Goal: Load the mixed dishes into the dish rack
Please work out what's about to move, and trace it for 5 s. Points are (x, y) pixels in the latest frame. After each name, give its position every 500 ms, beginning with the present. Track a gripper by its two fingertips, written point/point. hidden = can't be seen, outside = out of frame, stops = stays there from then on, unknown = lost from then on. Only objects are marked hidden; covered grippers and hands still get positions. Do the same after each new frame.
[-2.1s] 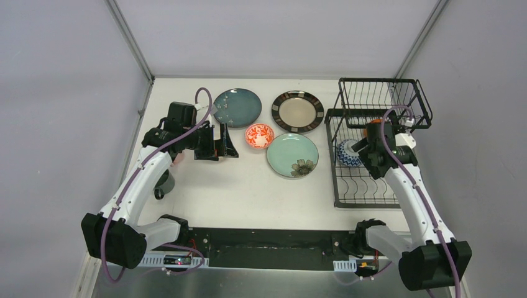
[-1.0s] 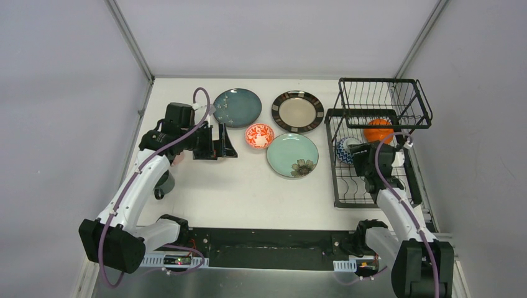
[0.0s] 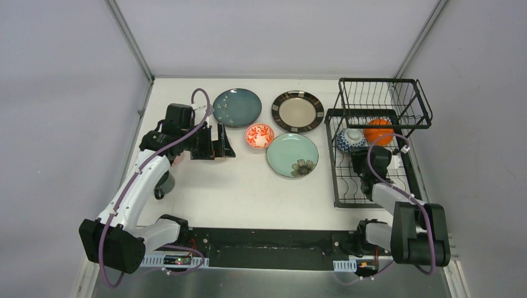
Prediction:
left gripper: (236, 156)/(214, 159) (235, 156)/(213, 159) (233, 155)/(212, 158) (229, 156)/(206, 160) (223, 155)/(199, 160) (227, 151)/(205, 157) (240, 136)/(221, 143) (248, 128)/(234, 135) (250, 132)/(241, 137) (248, 136)/(244, 139) (246, 138)/(243, 140)
right gripper: (351, 148)/(354, 154) (350, 144)/(355, 149) (349, 142)/(354, 147) (353, 143)/(356, 152) (348, 147)/(351, 157) (324, 156)/(330, 164) (299, 167)/(308, 173) (296, 169)/(305, 176) (298, 166)/(307, 175) (297, 166)/(306, 175) (292, 163)/(302, 173)

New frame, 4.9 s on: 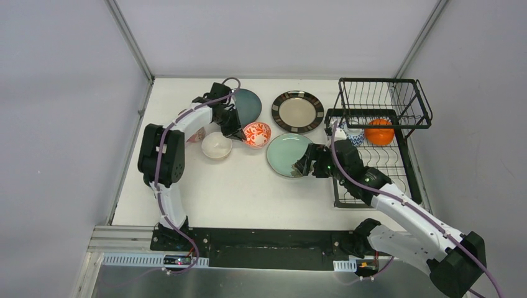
orange and white patterned bowl: (256, 134) (256, 134) (258, 136) (262, 138) (271, 141) (279, 143) (287, 145) (295, 147) (303, 149) (311, 151) (318, 153)
left gripper: (246, 138)/(243, 140) (247, 138)/(244, 140) (250, 139)/(246, 141) (250, 140)/(246, 142) (248, 140)/(240, 142) (245, 141)/(235, 142) (243, 141)/(229, 143) (240, 141)/(224, 143) (238, 141)/(219, 143) stops
right gripper: (295, 165)/(305, 175) (283, 154)/(296, 166) (274, 146)/(291, 157) (271, 144)/(289, 156) (278, 145)/(294, 156) (284, 146)/(299, 156) (291, 147)/(303, 157) (298, 148)/(308, 157) (304, 149)/(313, 157) (312, 149)/(319, 158) (319, 150)/(326, 158)

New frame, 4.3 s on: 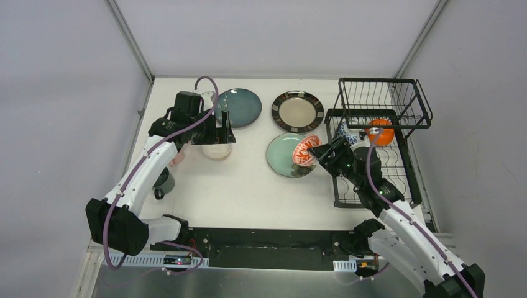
orange and white patterned bowl: (307, 151) (314, 152) (322, 153) (329, 155) (336, 156) (343, 157) (350, 158) (358, 160) (365, 161) (372, 162) (379, 164)
right gripper: (308, 149)/(315, 157) (316, 150)/(323, 158) (323, 151)/(330, 159) (331, 151)/(337, 160) (338, 152)/(344, 161) (346, 153)/(351, 161) (354, 154)/(359, 162) (361, 154)/(366, 163) (369, 155)/(373, 164) (376, 156)/(380, 165) (384, 157)/(387, 166)

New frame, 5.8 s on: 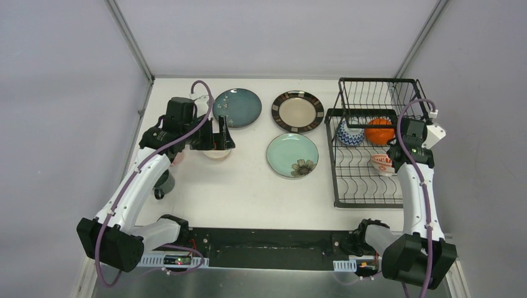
orange and white patterned bowl: (385, 165) (385, 165) (385, 165) (385, 163) (386, 157) (380, 153) (348, 156) (288, 160) (262, 152) (251, 150) (245, 146)
left gripper: (236, 147)/(213, 149) (235, 147)/(212, 149) (234, 147)/(212, 149) (234, 147)/(212, 150) (234, 147)/(212, 150) (235, 147)/(213, 150) (240, 150)/(220, 152) (246, 151)/(228, 155) (248, 152)/(233, 157) (243, 155)/(236, 159) (238, 152)/(235, 155)
right gripper: (389, 156)/(393, 166) (390, 155)/(394, 166) (388, 156)/(392, 169) (387, 155)/(390, 169) (386, 148)/(389, 162) (377, 145)/(381, 158) (356, 156)/(358, 164) (302, 160)/(304, 167) (274, 152)/(277, 160) (260, 149)/(263, 159) (253, 145)/(263, 155)

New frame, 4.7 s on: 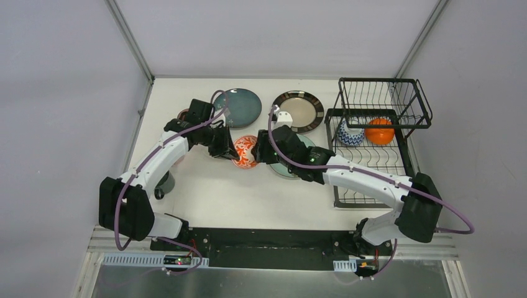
orange and white patterned bowl: (247, 151) (243, 142) (245, 139) (246, 139) (249, 139) (258, 141) (283, 142) (307, 147) (330, 154) (353, 160) (367, 163)
left gripper: (240, 157)/(236, 160) (237, 148)/(234, 151) (241, 146)/(238, 148) (242, 147)/(238, 150) (243, 149)/(237, 153) (244, 151)/(232, 156) (242, 155)/(227, 159) stops
right gripper: (253, 150)/(256, 160) (253, 142)/(269, 151) (246, 144)/(266, 151) (247, 143)/(265, 150) (250, 142)/(263, 148) (258, 142)/(271, 149) (283, 143)/(294, 151) (304, 147)/(315, 156) (324, 153)/(333, 161) (343, 158)/(352, 167) (356, 155)/(365, 167)

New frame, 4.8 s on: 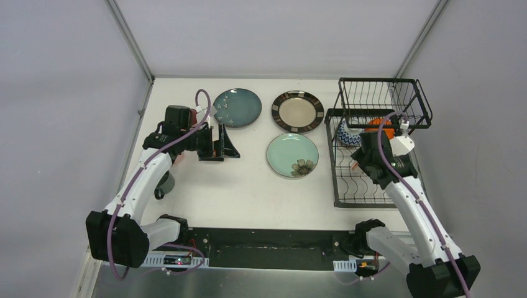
blue and white patterned bowl: (351, 133) (351, 133) (351, 133) (351, 133) (351, 133) (351, 133) (351, 133) (351, 133) (350, 134) (349, 139) (345, 143)
orange and white patterned bowl: (362, 161) (374, 164) (384, 167) (385, 168) (386, 168) (385, 167) (384, 167) (384, 167) (384, 168) (382, 175) (377, 179)
solid orange bowl: (380, 132) (380, 132) (380, 132) (380, 132) (380, 132) (380, 132) (380, 132) (380, 132) (379, 132) (379, 137) (376, 142)
black wire dish rack: (378, 142) (378, 142) (378, 142) (378, 142) (378, 142) (378, 142) (378, 142) (378, 142) (378, 143) (377, 149) (373, 155)
right gripper: (352, 156)/(360, 165) (363, 154)/(373, 169) (373, 152)/(384, 173) (374, 153)/(388, 177) (374, 152)/(392, 177) (373, 148)/(394, 175) (373, 146)/(395, 174) (373, 144)/(396, 172) (372, 144)/(396, 173) (370, 151)/(395, 180) (366, 159)/(388, 185)

